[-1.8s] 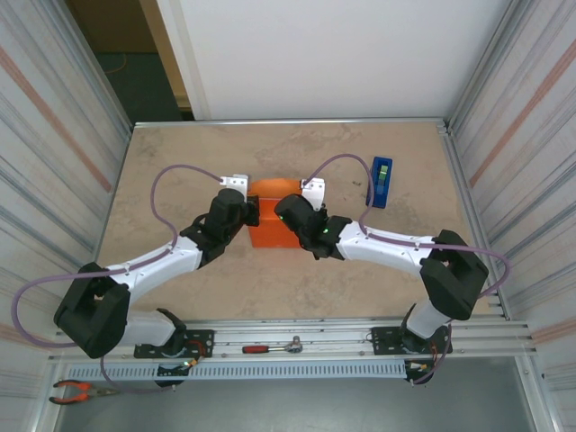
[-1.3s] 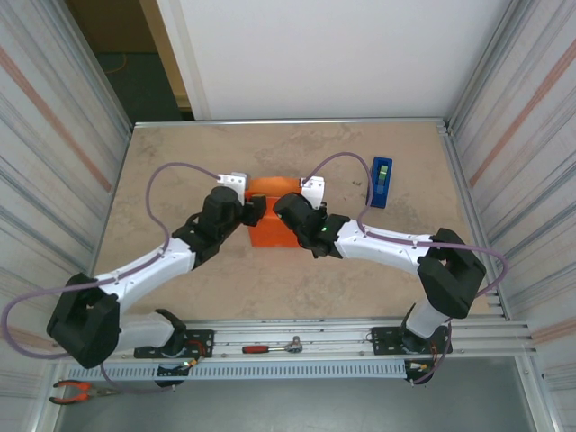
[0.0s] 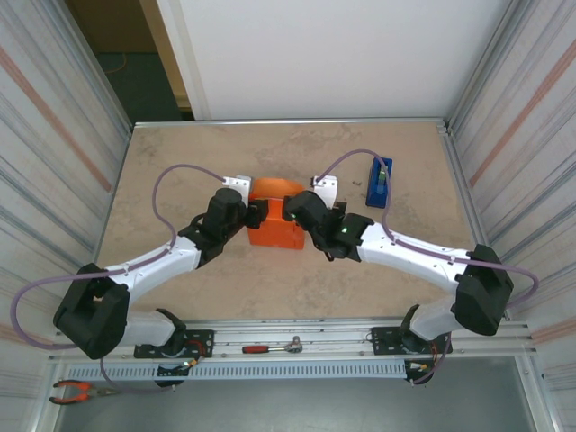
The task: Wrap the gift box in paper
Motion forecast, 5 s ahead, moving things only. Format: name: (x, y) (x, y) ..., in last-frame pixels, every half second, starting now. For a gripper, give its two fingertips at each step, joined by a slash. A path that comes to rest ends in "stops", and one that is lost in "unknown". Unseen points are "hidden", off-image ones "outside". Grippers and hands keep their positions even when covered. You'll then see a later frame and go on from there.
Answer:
robot's left gripper: (250, 198)/(264, 201) (250, 198)/(264, 200) (251, 198)/(264, 201) (250, 198)/(264, 201) (252, 199)/(266, 201) (255, 200)/(268, 202) (255, 200)/(269, 202) (253, 193)/(268, 197) (246, 190)/(260, 192) (268, 201)/(272, 203) (252, 195)/(269, 199)
robot's right gripper: (294, 199)/(328, 203) (296, 205)/(323, 209) (297, 204)/(312, 206) (303, 203)/(304, 203) (294, 199)/(315, 201) (303, 190)/(311, 191) (297, 189)/(324, 193) (298, 201)/(325, 207) stops

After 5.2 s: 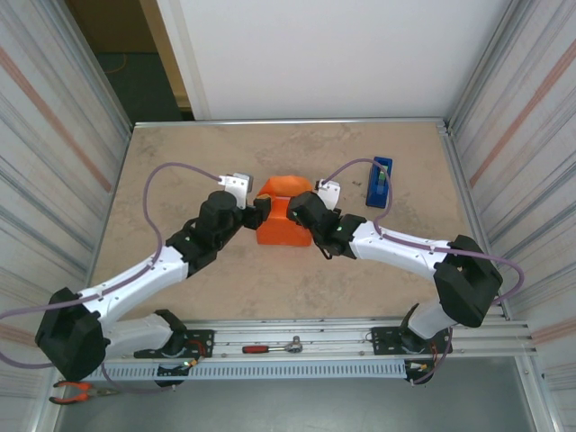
robot's left gripper: (246, 191)/(266, 197) (256, 200)/(278, 208) (239, 190)/(264, 195) (243, 192)/(262, 196) (256, 197)/(261, 198) (251, 195)/(269, 200) (257, 198)/(276, 203) stops
robot's right gripper: (298, 202)/(324, 209) (298, 202)/(323, 210) (298, 202)/(323, 210) (297, 202)/(323, 210) (297, 202)/(322, 210) (298, 202)/(323, 210) (297, 202)/(323, 209) (327, 187)/(351, 198) (337, 205)/(338, 205) (319, 193)/(319, 193) (305, 194)/(306, 195)

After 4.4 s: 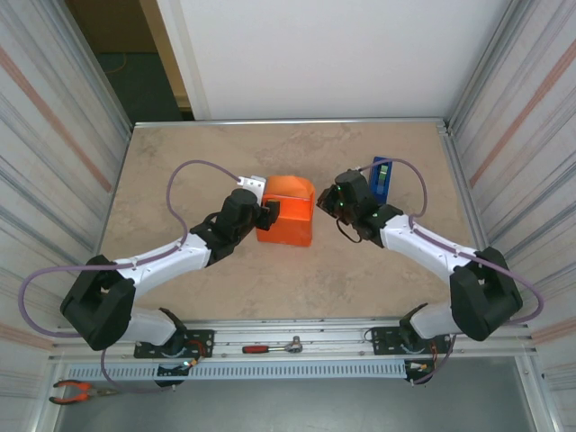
robot's left gripper: (258, 197)/(275, 202) (258, 197)/(274, 202) (258, 197)/(275, 202) (258, 197)/(275, 202) (255, 191)/(273, 195) (230, 161)/(236, 161) (250, 182)/(253, 181) (258, 190)/(260, 190) (267, 198)/(269, 198) (274, 203)/(276, 204) (275, 205)/(277, 206)
robot's right gripper: (323, 196)/(324, 196) (306, 194)/(307, 194) (304, 196)/(305, 196) (297, 199)/(297, 199) stops

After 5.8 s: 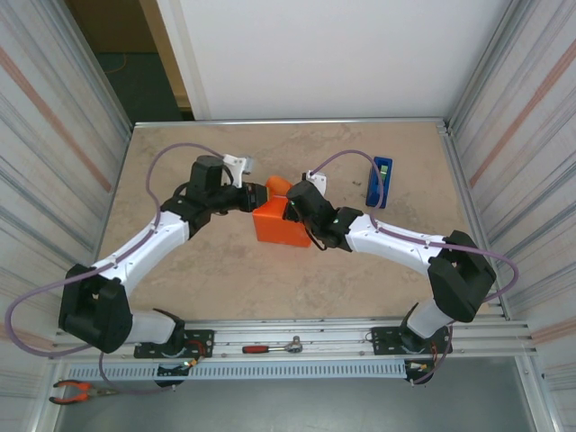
robot's left gripper: (267, 192)/(269, 193) (275, 207)/(278, 207) (262, 191)/(264, 191) (271, 197)/(273, 197) (274, 202)/(275, 202) (274, 202)/(275, 202) (274, 201)/(275, 202) (274, 202)/(277, 202) (276, 202)/(284, 204) (278, 201)/(290, 205) (278, 201)/(291, 205)
robot's right gripper: (294, 201)/(294, 201) (294, 201)/(294, 201) (293, 202)/(294, 202) (293, 202)/(294, 202) (293, 202)/(294, 202) (294, 201)/(295, 201) (298, 204)/(298, 204) (300, 204)/(301, 204) (298, 204)/(299, 204) (299, 205)/(299, 205) (309, 201)/(309, 201)

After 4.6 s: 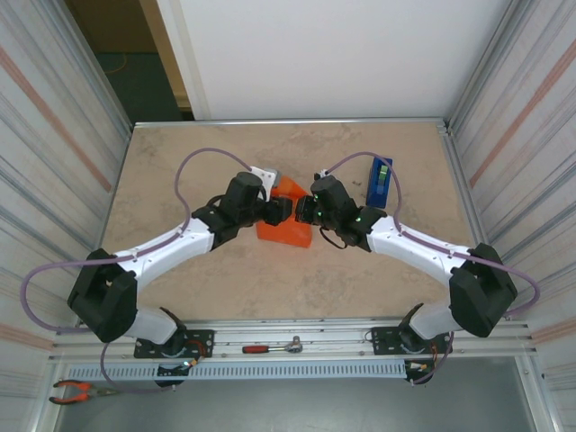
robot's left gripper: (278, 201)/(291, 205) (278, 201)/(291, 205) (278, 199)/(291, 203) (278, 200)/(291, 204) (278, 199)/(290, 203) (278, 199)/(290, 203) (278, 199)/(290, 203) (277, 200)/(290, 204) (250, 162)/(261, 162) (277, 178)/(280, 178) (278, 190)/(280, 190)
robot's right gripper: (299, 205)/(299, 205) (312, 195)/(313, 195) (312, 174)/(313, 174) (289, 185)/(290, 185) (291, 189)/(291, 189) (294, 191)/(294, 192) (297, 195)/(297, 196) (298, 202)/(298, 202) stops

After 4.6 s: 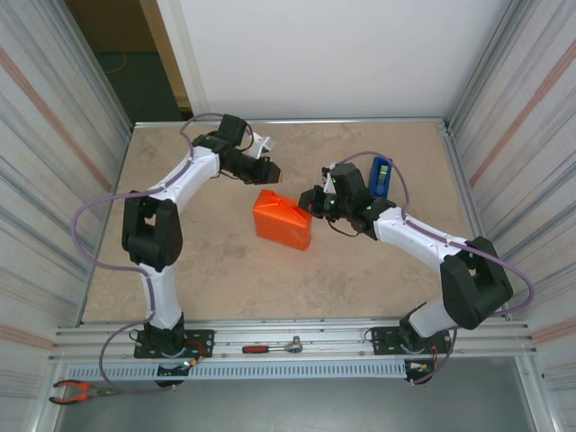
robot's left gripper: (278, 180)/(281, 180) (278, 190)/(280, 190) (276, 198)/(277, 198) (275, 209)/(276, 209) (275, 218)/(276, 218) (276, 217)/(277, 217) (256, 183)/(259, 183) (269, 190)/(272, 190) (269, 206)/(272, 206) stops
robot's right gripper: (298, 202)/(299, 202) (298, 202)/(299, 202) (298, 202)/(299, 202) (297, 201)/(297, 201) (289, 196)/(289, 196) (281, 207)/(282, 207) stops

